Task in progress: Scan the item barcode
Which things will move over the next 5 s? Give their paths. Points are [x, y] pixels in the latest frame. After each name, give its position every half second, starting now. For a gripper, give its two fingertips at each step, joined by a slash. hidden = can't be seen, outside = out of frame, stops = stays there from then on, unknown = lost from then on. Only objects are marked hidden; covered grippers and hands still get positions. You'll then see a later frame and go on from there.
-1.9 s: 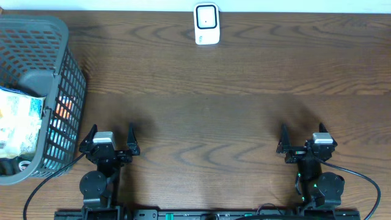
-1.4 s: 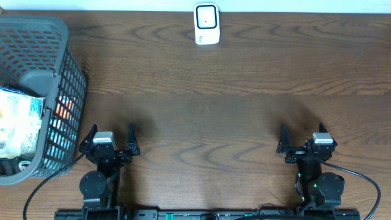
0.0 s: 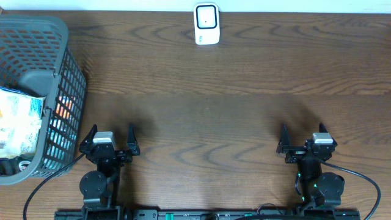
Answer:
robot's left gripper: [97, 125]/[130, 125] [97, 125]/[130, 125] [97, 125]/[130, 125] [112, 123]/[143, 127] [120, 115]/[151, 129] [110, 109]/[146, 132] [95, 78]/[135, 92] [84, 73]/[124, 82] [7, 78]/[46, 60] outside/[18, 83] outside/[18, 101]

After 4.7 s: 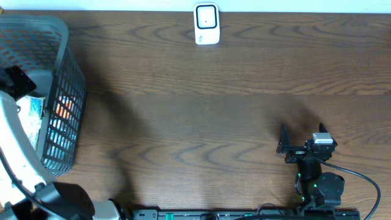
white and blue snack bag: [17, 123] [17, 123] [17, 123] [17, 123] [17, 123] [17, 123] [18, 123] [9, 114] [40, 92] [120, 66] [200, 40]
robot's left gripper: outside/[18, 89] outside/[23, 105] outside/[31, 106] [2, 121]/[31, 111] [5, 121]/[32, 109] outside/[26, 107] [22, 116]/[26, 114] [1, 101]/[2, 100] outside outside [204, 24]/[205, 23]

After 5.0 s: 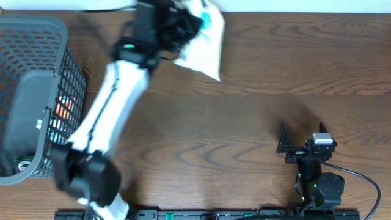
white and blue snack bag: [200, 40] [246, 77] [255, 73] stops
small green tissue pack: [49, 125] [49, 125] [49, 125] hidden [49, 125] [49, 125] [49, 125] [49, 125] [48, 124] [31, 110] [17, 88]
robot's left gripper: [204, 24]/[205, 23] [240, 54]/[258, 48] [176, 22]/[201, 14] [21, 51]/[47, 27] [3, 121]/[24, 95] [28, 133]/[48, 112] [31, 128]/[50, 108] [46, 134]/[60, 115] [54, 127]/[55, 125] [32, 110]/[34, 107] outside/[0, 87]

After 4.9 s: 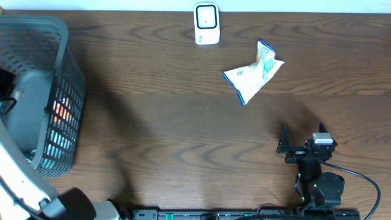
white and blue snack bag: [255, 73] [255, 73] [255, 73] [255, 73] [257, 73] [265, 72] [271, 70] stops
small green tissue pack: [15, 95] [26, 62] [131, 46] [183, 68] [224, 84] [222, 79] [217, 76] [227, 73] [230, 79] [232, 82] [232, 82]
robot's left gripper: [2, 92]/[4, 88] [18, 60]/[19, 56] [130, 44]/[133, 42] [196, 63]/[199, 63] [223, 82]/[226, 81] [234, 70]/[236, 70] [216, 73]/[219, 73] [226, 71]/[234, 70] [224, 70]/[237, 67] [189, 14]/[203, 12] [43, 19]/[60, 6]

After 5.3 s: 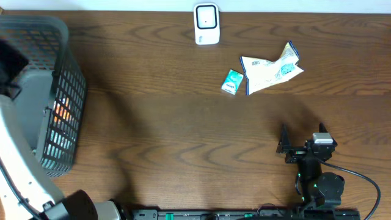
teal wipes packet: [54, 145] [54, 145] [54, 145] [54, 145] [52, 144] [32, 111] [70, 76] [155, 53] [179, 92] [183, 101] [185, 99]
robot's left gripper: outside/[10, 62] [8, 134]/[26, 102] [43, 153]/[45, 125] [48, 154]/[47, 127] [51, 152]/[51, 142] [31, 121]/[31, 119] outside [148, 43]/[149, 42] [210, 67]/[212, 67] [174, 92]/[199, 95] [175, 104]/[192, 108]

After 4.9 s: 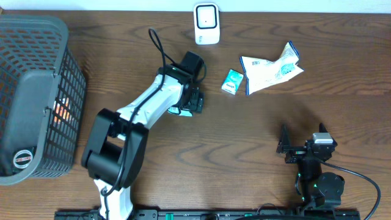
teal wipes packet: [183, 101] [192, 92] [207, 64] [220, 64] stops
small orange packet: [62, 110] [62, 110] [62, 110] [62, 110] hidden [62, 110] [62, 110] [62, 110] [63, 97] [64, 61] [100, 32]
robot's left gripper: [172, 102]/[196, 107] [189, 95]/[190, 95] [203, 61]/[215, 60] [190, 62]/[211, 59] [50, 39]/[82, 23] outside/[3, 71] [20, 108]/[42, 89] [52, 115]/[70, 100] [67, 108]/[68, 106] [5, 58]/[8, 55] [104, 24]/[107, 22]

